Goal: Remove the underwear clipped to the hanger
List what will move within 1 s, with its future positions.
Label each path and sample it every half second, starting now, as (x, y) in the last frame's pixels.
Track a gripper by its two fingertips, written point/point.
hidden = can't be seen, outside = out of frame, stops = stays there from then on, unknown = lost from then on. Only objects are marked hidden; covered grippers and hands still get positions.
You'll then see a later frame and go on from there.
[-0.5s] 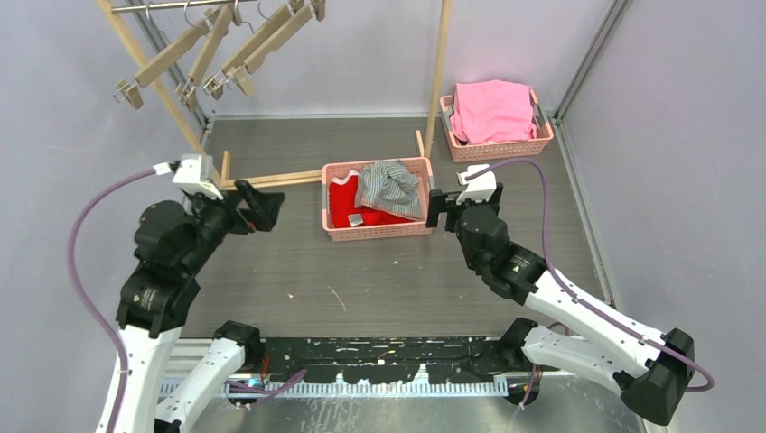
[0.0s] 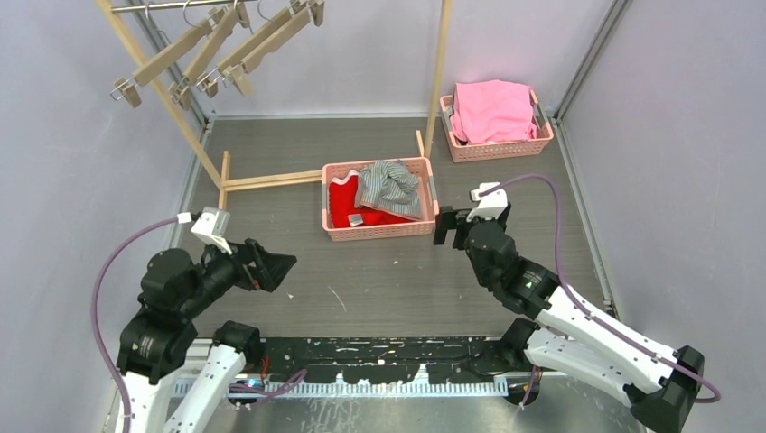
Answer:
robot's left gripper: (264, 248)/(295, 254) (244, 252)/(279, 250) (244, 249)/(279, 243)
robot's right gripper: (438, 216)/(476, 212) (417, 241)/(455, 231) (431, 235)/(471, 231)

